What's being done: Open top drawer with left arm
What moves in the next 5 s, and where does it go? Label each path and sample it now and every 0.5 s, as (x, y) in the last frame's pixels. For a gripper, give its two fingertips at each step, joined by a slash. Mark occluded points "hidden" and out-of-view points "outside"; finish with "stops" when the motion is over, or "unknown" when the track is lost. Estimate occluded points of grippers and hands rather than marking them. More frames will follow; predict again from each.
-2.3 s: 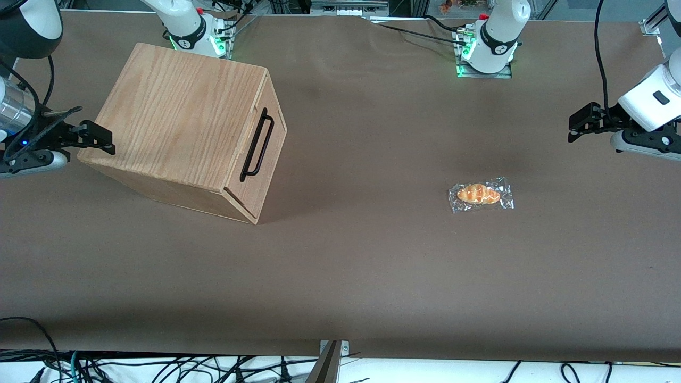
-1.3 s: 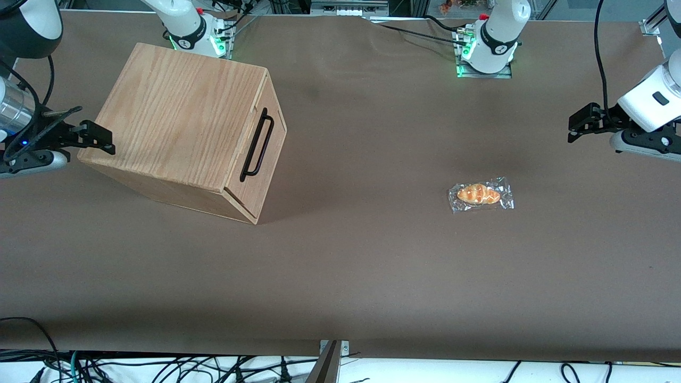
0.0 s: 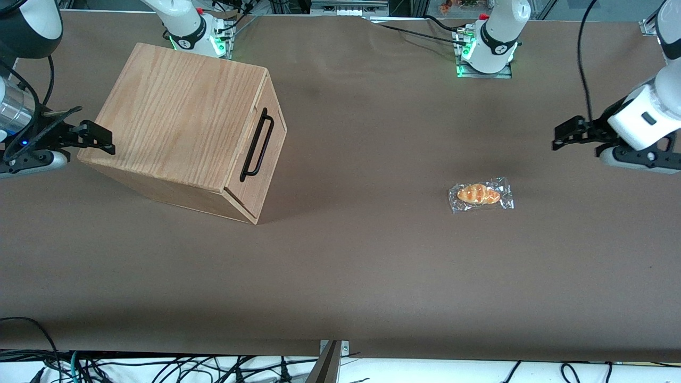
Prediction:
wooden drawer with black handle: (198, 131) (198, 131) (198, 131) (198, 131) (198, 131) (198, 131) (198, 131) (198, 131) (199, 131) (205, 132) (216, 134)
gripper: (554, 146)/(595, 152) (441, 149)/(474, 156) (334, 142)/(368, 145) (279, 129)/(311, 134) (264, 131)/(295, 137) (260, 128)/(292, 136) (261, 129)/(293, 137) (263, 131)/(294, 140) (265, 132)/(295, 141) (271, 134)/(301, 144) (281, 138)/(312, 148)

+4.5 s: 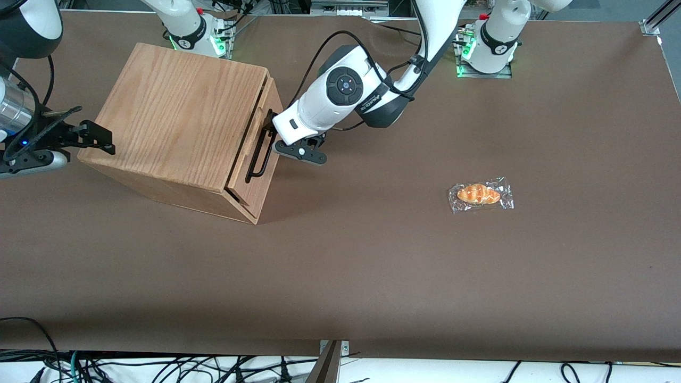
wooden drawer with black handle: (204, 132) (215, 134) (233, 138) (242, 140) stops
gripper: (270, 134)/(301, 144) (281, 137)/(311, 147) (296, 147)/(326, 156) (306, 153)/(336, 162) (307, 153)/(337, 162) (307, 153)/(338, 162) (315, 150)/(346, 158) (344, 162)/(375, 167) (441, 193)/(473, 195) (509, 208)/(543, 211) (547, 180)/(585, 185)

